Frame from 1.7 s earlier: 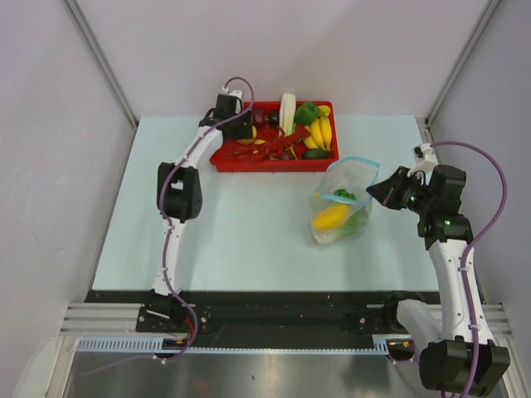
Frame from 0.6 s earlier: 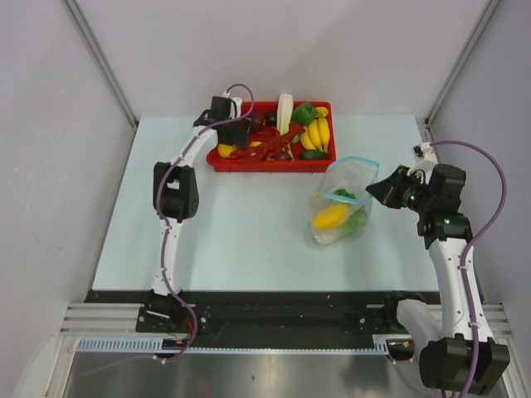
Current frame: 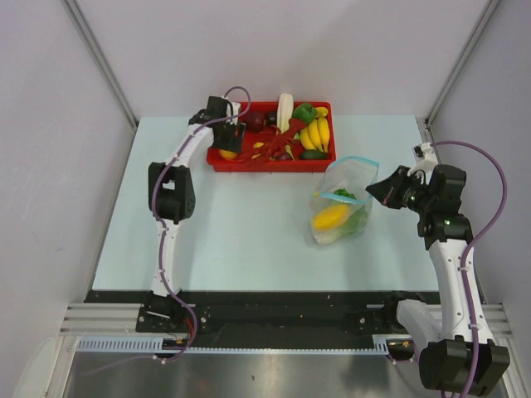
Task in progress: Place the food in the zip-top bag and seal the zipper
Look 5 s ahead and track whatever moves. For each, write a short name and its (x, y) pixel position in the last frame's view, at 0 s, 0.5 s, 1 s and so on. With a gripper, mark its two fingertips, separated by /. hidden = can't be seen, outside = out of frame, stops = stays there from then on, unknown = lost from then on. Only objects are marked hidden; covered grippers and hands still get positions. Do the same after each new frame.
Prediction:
round yellow-orange fruit: (229, 152) (270, 126) (313, 131) (339, 188) (332, 193) stops
small dark red plum: (285, 157) (285, 157) (285, 157) hidden hidden hidden (258, 152) (255, 150) stops
red toy lobster: (272, 145) (271, 145) (270, 144) hidden (266, 147) (260, 142) (251, 135) (243, 132) (236, 129) stops
robot's left gripper: (221, 148)/(239, 152) (212, 113)/(232, 117) (323, 138)/(334, 155) (332, 175)/(344, 196) (293, 127)/(304, 134) (287, 158)/(297, 162) (260, 142)/(278, 147) (250, 145)/(271, 151) (242, 127)/(265, 135) (239, 142)/(259, 145) (242, 152)/(263, 155)

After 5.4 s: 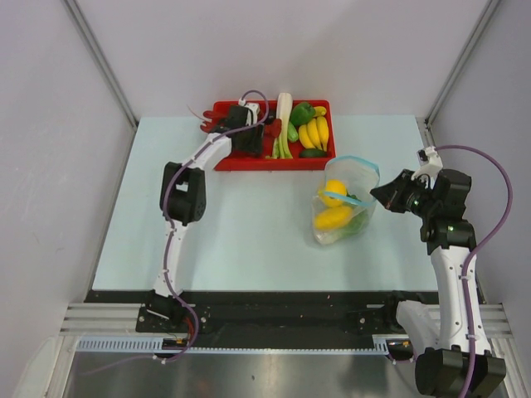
small dark red plum: (254, 149) (264, 137) (303, 138) (342, 175) (362, 202) stops
dark green avocado: (312, 153) (312, 153) (312, 153) hidden (312, 153) (313, 154) (310, 154) (296, 155) (295, 155) (293, 155) (289, 156)
red toy lobster: (239, 124) (243, 126) (251, 147) hidden hidden hidden hidden (235, 145) stops
small yellow pear: hidden (235, 144) hidden (225, 140) (225, 140) (225, 140) (224, 138) (218, 130) stops
robot's left gripper: (247, 148)/(261, 149) (256, 130)/(268, 132) (298, 131)/(308, 137) (341, 170)/(347, 185) (321, 118)/(338, 133) (296, 144)/(315, 152) (286, 149)/(306, 156) (263, 146)/(283, 153) (285, 145)/(305, 151) (282, 154)/(303, 159) (285, 145)/(296, 148)
robot's right gripper: (373, 190)/(373, 190) (373, 190)/(373, 190) (373, 191)/(373, 191) (373, 195)/(373, 195) (377, 202)/(377, 202) stops

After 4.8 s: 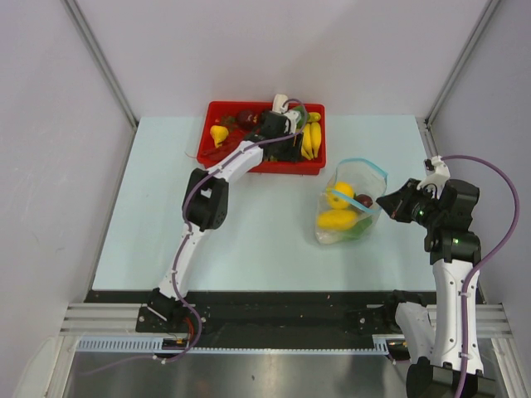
dark green avocado: (290, 156) (288, 157) (287, 157) (285, 157) (283, 155) (310, 139) (341, 164) (356, 191) (359, 198) (357, 202) (355, 206)
robot's left gripper: (286, 154)/(300, 158) (281, 119)/(294, 122) (281, 140)/(299, 147) (280, 156)/(295, 161) (282, 153)/(293, 157) (295, 111)/(305, 118) (348, 166)/(354, 177) (340, 174)/(351, 193) (301, 190)/(308, 212) (323, 184)/(328, 203) (334, 194)/(334, 194)

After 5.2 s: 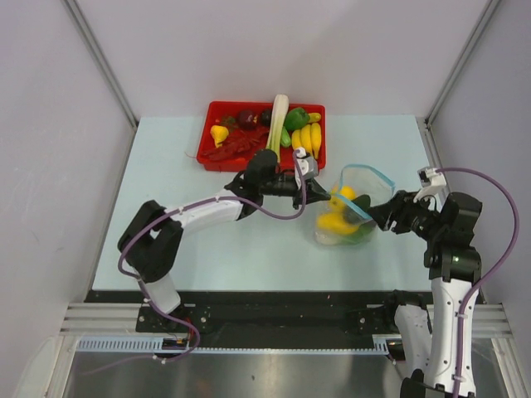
clear zip-top bag with blue zipper: (352, 206) (340, 212) (335, 216) (332, 216) (331, 217) (329, 220) (323, 224) (315, 231) (325, 237) (323, 237) (319, 237)
round yellow-orange fruit: (343, 200) (338, 204) (338, 206) (332, 210) (330, 213) (330, 216) (327, 218) (322, 221) (337, 229) (334, 229) (330, 226)
dark green avocado: (358, 209) (353, 224) (350, 228) (347, 231) (345, 233) (344, 235) (336, 237) (325, 242) (337, 250) (333, 250) (331, 248)
oblong yellow mango: (337, 223) (321, 226) (316, 228) (313, 230) (313, 231) (311, 231) (303, 232) (291, 230) (303, 236) stops
green and white cabbage: (346, 235) (331, 235) (327, 236) hidden hidden hidden hidden (308, 241) (317, 248) stops
robot's left gripper: (331, 198)/(331, 198) (324, 204)/(324, 204) (318, 208)/(318, 208) (315, 211)/(315, 211) (314, 213)/(314, 213) (314, 213)/(314, 213) (308, 211)/(308, 211) (292, 199)/(292, 199) (265, 174)/(265, 174) (303, 190)/(301, 211) (307, 216)/(307, 216)
robot's right gripper: (369, 208)/(381, 207) (357, 203)/(377, 188) (323, 214)/(328, 197) (318, 217)/(321, 201) (315, 216)/(317, 205) (312, 213)/(313, 208) (312, 210)/(312, 210) (318, 209)/(318, 209) (334, 217)/(334, 217) (322, 218)/(322, 218) (318, 217)/(318, 217)

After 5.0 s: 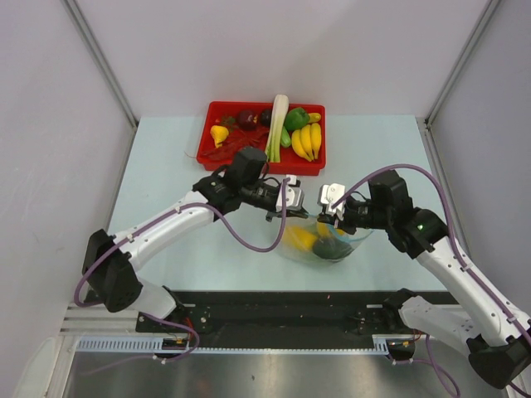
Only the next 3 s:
clear zip-top bag with blue zipper: (319, 237) (313, 229) (302, 215) (299, 216) (292, 240) (281, 231) (277, 228)
round yellow-orange fruit: (330, 226) (323, 219) (314, 203) (309, 203) (299, 229) (284, 227) (281, 221)
small dark red plum: hidden hidden hidden hidden hidden (300, 234) (294, 225)
dark green avocado: (331, 248) (323, 239) (310, 225) (306, 225) (300, 245) (293, 216) (285, 207)
oblong yellow mango: (300, 238) (291, 230) (282, 215) (278, 216) (268, 243) (262, 232) (259, 227)
green and white cabbage: (314, 248) (306, 240) (299, 228) (296, 230) (290, 260) (281, 256) (278, 249)
robot's left gripper: (307, 216)/(307, 216) (295, 201)/(295, 201) (276, 185)/(276, 185) (271, 191)/(271, 191) (270, 211)/(270, 211) (263, 192)/(263, 192) (235, 164)/(254, 175)
robot's right gripper: (318, 217)/(318, 217) (323, 210)/(323, 210) (344, 210)/(344, 210) (348, 210)/(348, 210) (342, 228)/(342, 228) (322, 204)/(322, 204) (325, 186)/(341, 169)

